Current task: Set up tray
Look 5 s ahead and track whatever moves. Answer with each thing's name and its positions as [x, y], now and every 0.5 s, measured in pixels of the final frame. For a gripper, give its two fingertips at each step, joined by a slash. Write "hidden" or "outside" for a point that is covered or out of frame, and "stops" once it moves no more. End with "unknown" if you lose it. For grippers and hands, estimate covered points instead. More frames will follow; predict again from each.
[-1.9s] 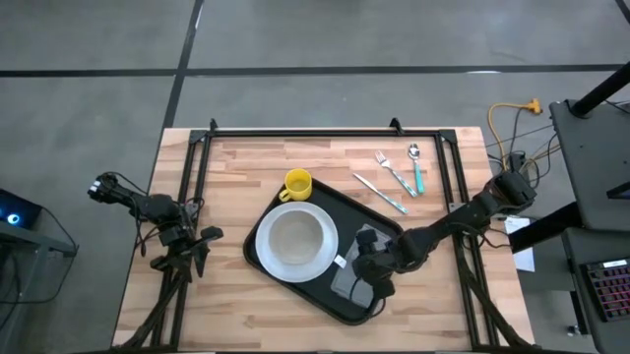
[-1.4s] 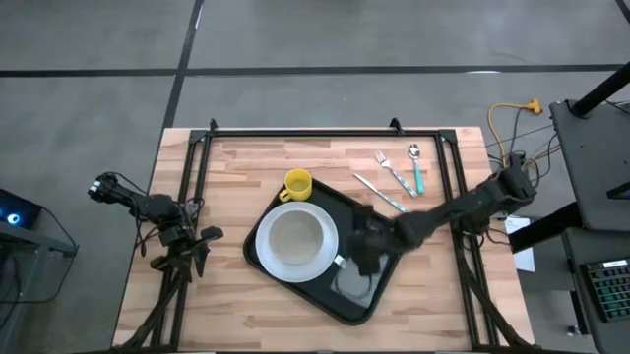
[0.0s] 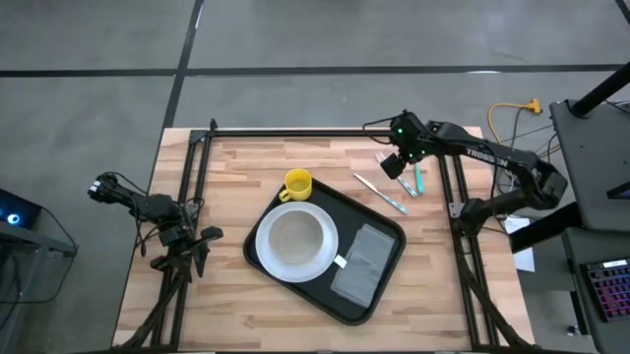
robot's right gripper: [391, 164]/[399, 157] [392, 170]/[400, 164] [391, 174]/[398, 168] [390, 175]/[397, 169] [391, 178]/[398, 172] [390, 178]/[398, 172] [390, 178]/[397, 172] [390, 178]/[397, 172] [392, 177]/[395, 174] stops

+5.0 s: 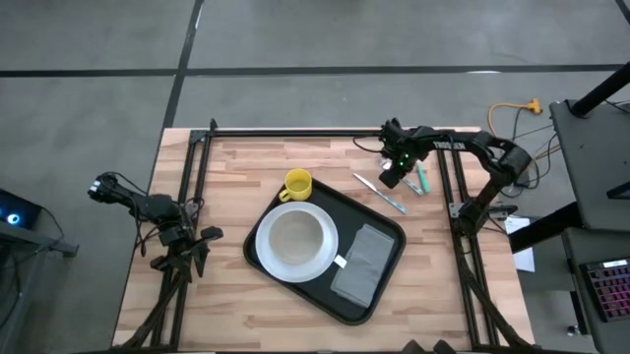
fork with patterned handle: [401, 174] [399, 177] [394, 183] [388, 189] [384, 190] [379, 199] [372, 209] [367, 220] [364, 230] [362, 243] [362, 256]
robot's right gripper: [396, 175]/[396, 175] [395, 177]/[395, 176] [390, 183]/[390, 183] [386, 191]/[387, 191] [382, 188]/[382, 188] [374, 195]/[374, 195] [369, 200]/[369, 200] [367, 214]/[367, 214] [367, 221]/[367, 221] [367, 240]/[367, 240] [370, 253]/[370, 253]

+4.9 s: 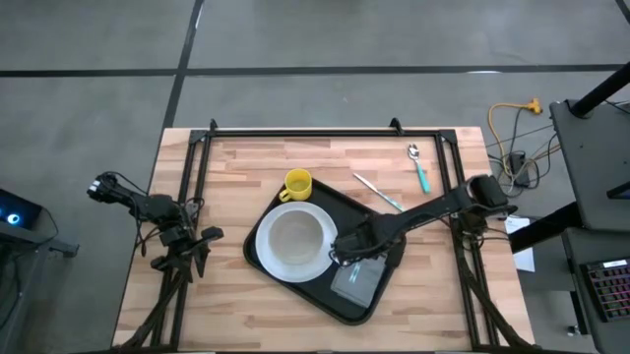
fork with patterned handle: [361, 254] [365, 264] [364, 266] stops
robot's right gripper: [366, 248]/[366, 248] [369, 258]/[369, 258] [367, 259]/[367, 259] [366, 260]/[366, 260] [364, 262]/[364, 262] [360, 260]/[366, 263] [361, 255]/[370, 257] [364, 242]/[370, 236] [374, 223]/[378, 219] [378, 210]/[382, 207] [389, 201]/[395, 198]

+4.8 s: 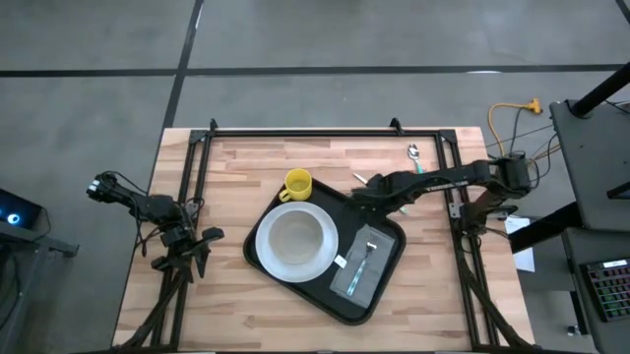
spoon with teal handle: [419, 168] [419, 168] [419, 168] [419, 168] [418, 170] [416, 171] [413, 181] [410, 194] [402, 205] [392, 221] [371, 236]
robot's right gripper: [384, 205]/[389, 202] [401, 192]/[408, 190] [412, 182]/[419, 180] [415, 179]/[422, 178] [418, 182]/[425, 181] [419, 185]/[421, 185] [412, 195]/[414, 196] [410, 209]/[412, 210] [396, 220]/[398, 222] [386, 233]/[388, 234] [365, 240]/[367, 242]

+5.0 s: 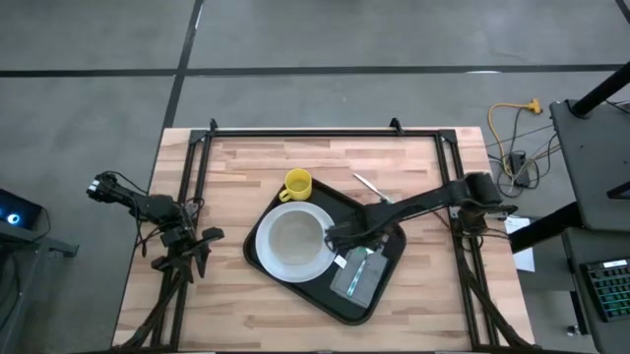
spoon with teal handle: [371, 236] [365, 238] [360, 240] [359, 244] [356, 252] [354, 259] stops
robot's right gripper: [365, 240]/[367, 242] [357, 249]/[360, 250] [356, 254]/[358, 256] [351, 259]/[354, 260] [351, 266]/[353, 267] [346, 272]/[348, 273] [345, 271]/[350, 274] [348, 272]/[352, 275] [350, 269]/[354, 271] [361, 263]/[365, 264] [379, 243]/[382, 244]

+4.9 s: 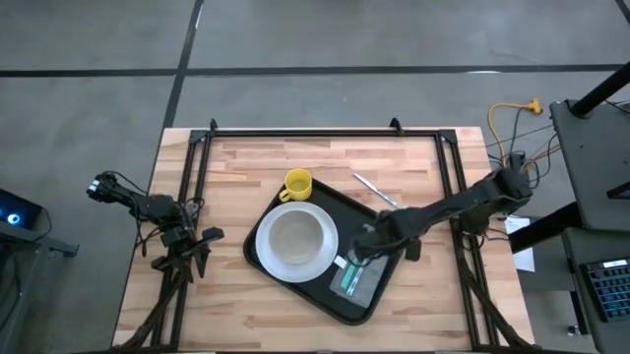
knife with patterned handle: [381, 194] [381, 194] [381, 194] [381, 194] [381, 194] [381, 194] [382, 194] [384, 195] [386, 196] [394, 196] [397, 195]
robot's right gripper: [377, 248]/[381, 249] [380, 228]/[383, 227] [388, 207]/[390, 206] [389, 202]/[391, 200] [390, 203]/[392, 201] [391, 207]/[393, 204] [391, 205]/[391, 205] [387, 206]/[388, 206] [386, 213]/[386, 213] [395, 206]/[395, 207] [392, 220]/[392, 220]

